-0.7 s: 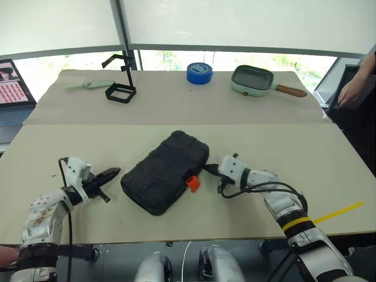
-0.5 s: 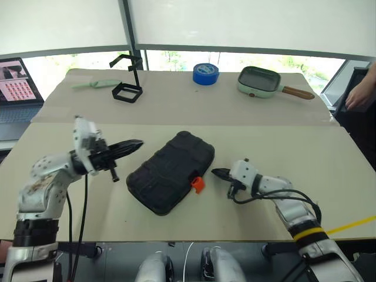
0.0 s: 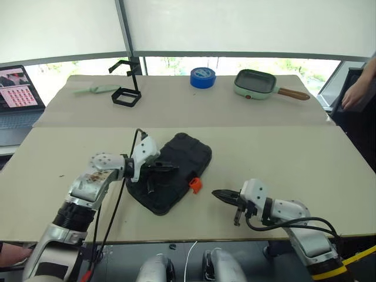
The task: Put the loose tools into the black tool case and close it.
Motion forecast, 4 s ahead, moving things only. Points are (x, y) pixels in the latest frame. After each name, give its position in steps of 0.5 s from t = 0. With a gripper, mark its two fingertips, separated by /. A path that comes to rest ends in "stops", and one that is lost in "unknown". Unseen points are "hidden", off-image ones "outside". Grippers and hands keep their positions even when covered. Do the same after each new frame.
orange tool case latch: (196, 185) (195, 186) (194, 186) (193, 185) (190, 184) stops
left gripper: (179, 166)/(179, 168) (179, 167)/(179, 168) (178, 167)/(178, 168) (178, 166)/(178, 168) (175, 166)/(175, 168) (176, 166)/(176, 168) (174, 166)/(174, 168) (172, 166)/(172, 168) (166, 163)/(168, 170)
right gripper: (212, 192)/(212, 193) (202, 190)/(202, 192) (195, 188)/(195, 190) (193, 188)/(193, 190) (195, 179)/(195, 181) (190, 177)/(190, 179) (189, 180)/(189, 182) (188, 183)/(188, 185) (197, 183)/(197, 186)

